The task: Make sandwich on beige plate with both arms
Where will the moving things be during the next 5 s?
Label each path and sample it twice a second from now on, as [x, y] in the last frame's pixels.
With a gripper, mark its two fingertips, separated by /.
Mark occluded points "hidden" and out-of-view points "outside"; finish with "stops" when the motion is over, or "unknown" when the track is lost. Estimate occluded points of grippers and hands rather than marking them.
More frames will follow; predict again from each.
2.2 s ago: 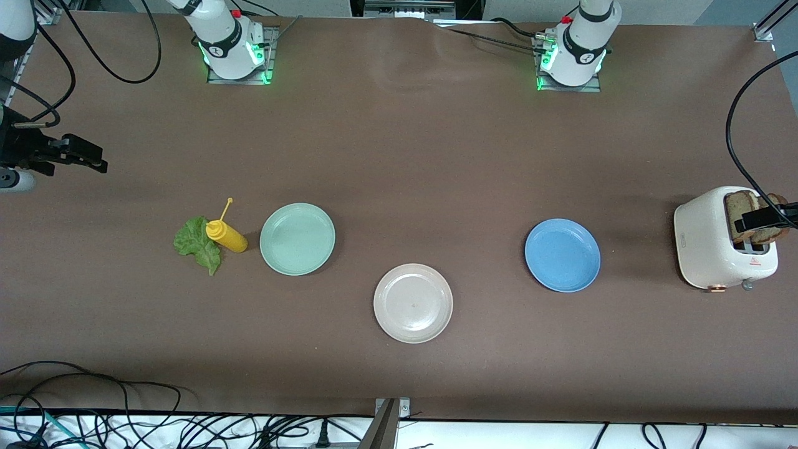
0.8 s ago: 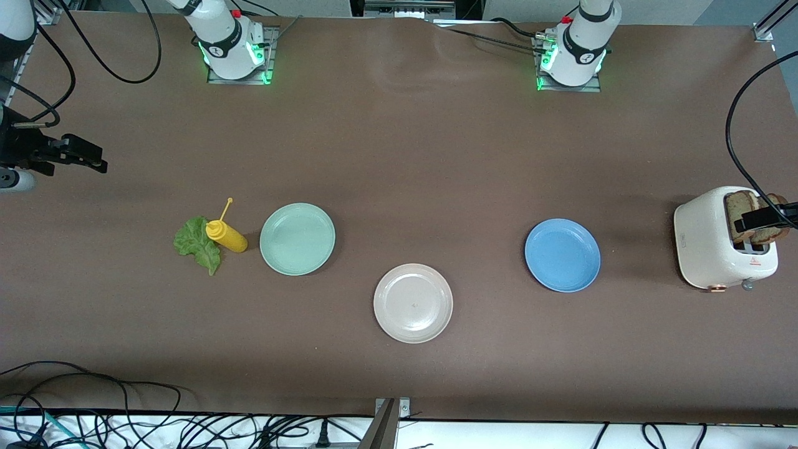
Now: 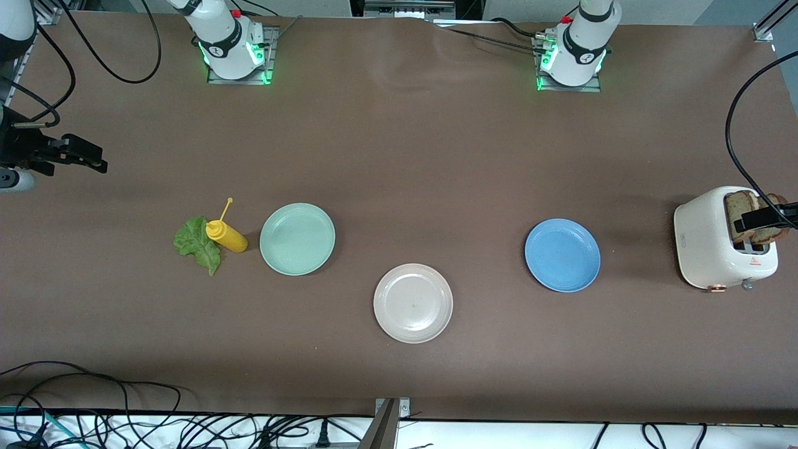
bread slice: [741, 217] [741, 217] [741, 217] [741, 217] [741, 217] [741, 217] [741, 217] [741, 217] [760, 211] [735, 214] [623, 248]
robot's left gripper: [738, 227]/[787, 222] [737, 227]/[786, 222] [739, 226]/[788, 222] [768, 220]/outside [771, 226]/outside [739, 233]/[781, 231] [732, 216]/[770, 215] [741, 209]/[748, 209] [770, 200]/[776, 199] [770, 191]/[775, 191] [633, 216]/[636, 215]

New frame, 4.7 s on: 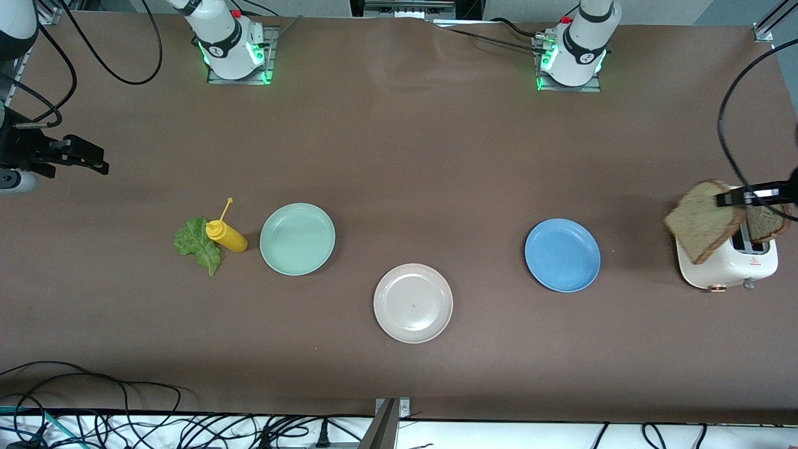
bread slice: [704, 221] [568, 266] [463, 303] [417, 303] [408, 302] [410, 303] stops
robot's left gripper: [715, 200]/[719, 200] [574, 245]/[577, 243] [469, 288]/[472, 286] [419, 289]/[422, 287] [409, 287]/[412, 286] [406, 294]/[423, 283] [415, 297]/[440, 284] [446, 299]/[475, 287] [517, 292]/[553, 280] [622, 279]/[667, 266] [694, 246]/[745, 237]
robot's right gripper: [55, 173]/[104, 170] [55, 173]/[104, 170] [54, 173]/[103, 171] [57, 176]/[105, 174] [53, 177]/[100, 176] [65, 185]/[110, 184] [76, 191]/[119, 190] [87, 217]/[129, 216] [111, 252]/[150, 247] [141, 259]/[177, 252] [168, 255]/[201, 246]

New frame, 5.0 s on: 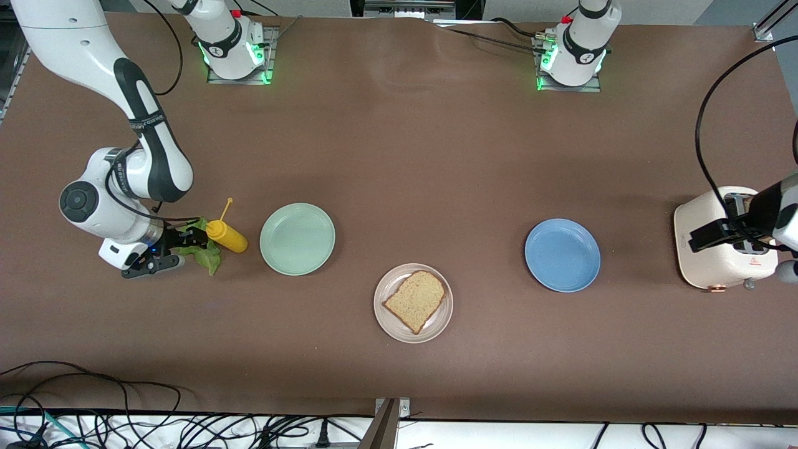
green lettuce leaf: [197, 244] [194, 246] [191, 247] [186, 247] [170, 238] [157, 228] [214, 229] [312, 239] [382, 258] [410, 275] [416, 284]
robot's left gripper: [693, 246]/[744, 237] [723, 243]/[773, 237] stops
robot's right gripper: [168, 255]/[201, 246] [165, 254]/[198, 244] [175, 252]/[193, 246] [182, 251]/[186, 249] [166, 242]/[169, 241] [138, 227]/[141, 226] [209, 232]/[212, 231] [305, 241]/[309, 241] [382, 258]/[385, 259] [405, 280]/[408, 280] [412, 286]/[415, 287]

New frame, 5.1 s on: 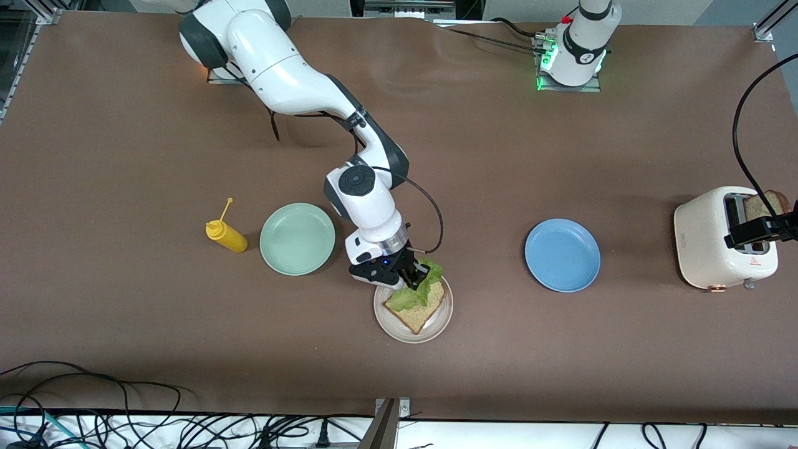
green lettuce leaf: [416, 286] [421, 293] [424, 303] stops
robot's right gripper: [412, 287]/[415, 288] [409, 292]/[416, 294] [395, 289]/[424, 296] [386, 287]/[417, 294] [338, 267]/[375, 265] [271, 240]/[309, 223] [206, 241]/[233, 210] [177, 246]/[192, 211] [178, 245]/[183, 209] [200, 243]/[199, 209] [219, 248]/[218, 215]

